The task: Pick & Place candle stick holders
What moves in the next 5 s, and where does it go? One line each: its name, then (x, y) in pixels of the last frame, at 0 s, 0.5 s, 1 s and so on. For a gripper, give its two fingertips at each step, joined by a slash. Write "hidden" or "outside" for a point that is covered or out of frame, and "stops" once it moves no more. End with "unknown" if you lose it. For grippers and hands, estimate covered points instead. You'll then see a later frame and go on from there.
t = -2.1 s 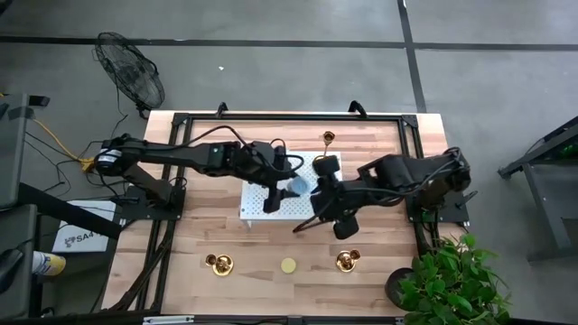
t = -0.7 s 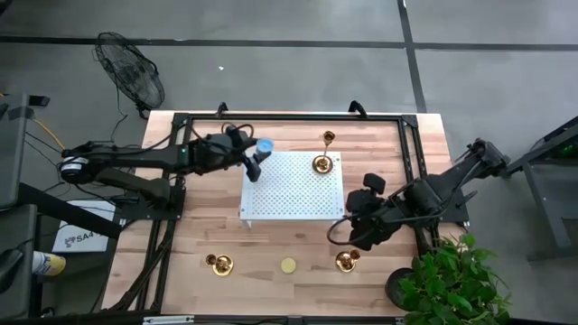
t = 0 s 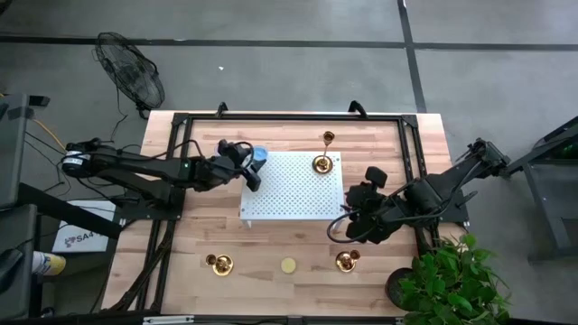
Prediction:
robot's left gripper: (257, 150)/(266, 160) (257, 152)/(266, 162) (257, 155)/(266, 164) (258, 156)/(268, 166) (257, 156)/(270, 169) (244, 150)/(256, 165) (210, 146)/(225, 158) (203, 151)/(220, 157) (204, 151)/(220, 152) (206, 141)/(221, 143) (209, 148)/(219, 150)

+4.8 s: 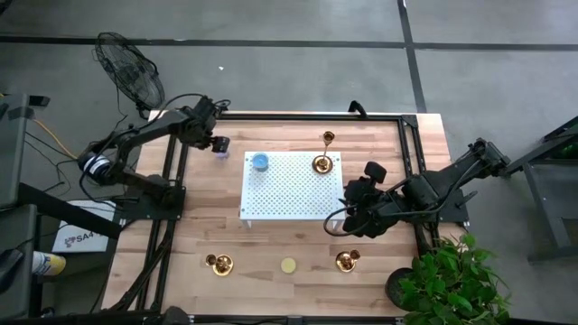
purple candle: (221, 152) (221, 152) (221, 152) (221, 152) (221, 152) (223, 155) (222, 155) (218, 147) (226, 127) (239, 113) (265, 130)
robot's left gripper: (208, 147)/(220, 149) (208, 150)/(218, 152) (210, 150)/(217, 151) (211, 151)/(216, 151) (213, 151)/(217, 152) (214, 152)/(216, 152) (215, 153)/(215, 153) (213, 142)/(213, 142) (216, 121)/(216, 121) (231, 107)/(231, 107) (258, 122)/(258, 122)
robot's right gripper: (340, 199)/(344, 188) (340, 200)/(344, 190) (340, 200)/(344, 189) (340, 200)/(344, 189) (340, 200)/(344, 189) (340, 200)/(344, 190) (340, 202)/(344, 192) (349, 208)/(353, 198) (359, 203)/(363, 193) (366, 200)/(370, 190) (370, 204)/(374, 195)

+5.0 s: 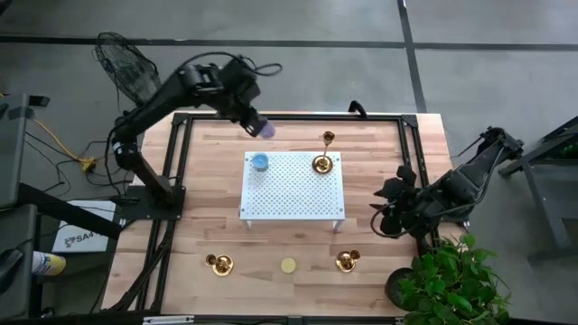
purple candle: (265, 130) (280, 153) (280, 158) (281, 162) (281, 166) stops
robot's left gripper: (258, 122)/(258, 122) (275, 143)/(275, 143) (274, 146)/(274, 146) (274, 149)/(274, 149) (276, 157)/(276, 157) stops

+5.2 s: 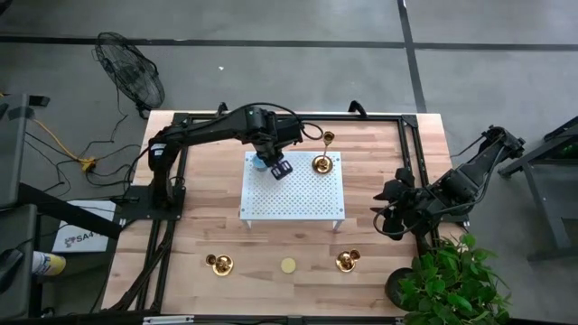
robot's left gripper: (272, 158)/(273, 159) (271, 152)/(275, 160) (268, 152)/(273, 160) (269, 179)/(274, 188) (268, 219)/(274, 226) (276, 239)/(282, 246) (271, 251)/(278, 257) (274, 254)/(281, 260) (277, 261)/(285, 265) stops

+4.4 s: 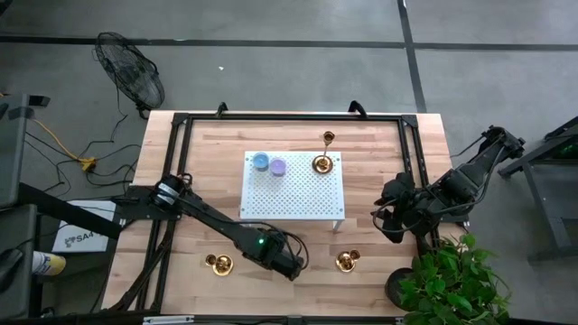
robot's left gripper: (275, 260)/(284, 263) (274, 263)/(281, 266) (278, 265)/(278, 265) (278, 265)/(278, 265) (274, 237)/(274, 237) (282, 209)/(282, 209) (283, 195)/(283, 195) (249, 186)/(249, 186) (246, 182)/(246, 182) (254, 177)/(254, 177) (257, 179)/(257, 179)

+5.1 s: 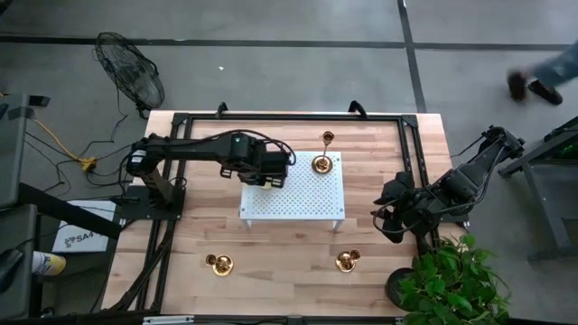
robot's left gripper: (258, 179)/(258, 179) (257, 179)/(258, 179) (254, 178)/(260, 179) (244, 194)/(249, 196) (221, 239)/(226, 244) (199, 264)/(206, 278) (205, 256)/(214, 271) (214, 250)/(221, 264) (216, 250)/(223, 263) (219, 255)/(222, 260) (222, 259)/(224, 265)

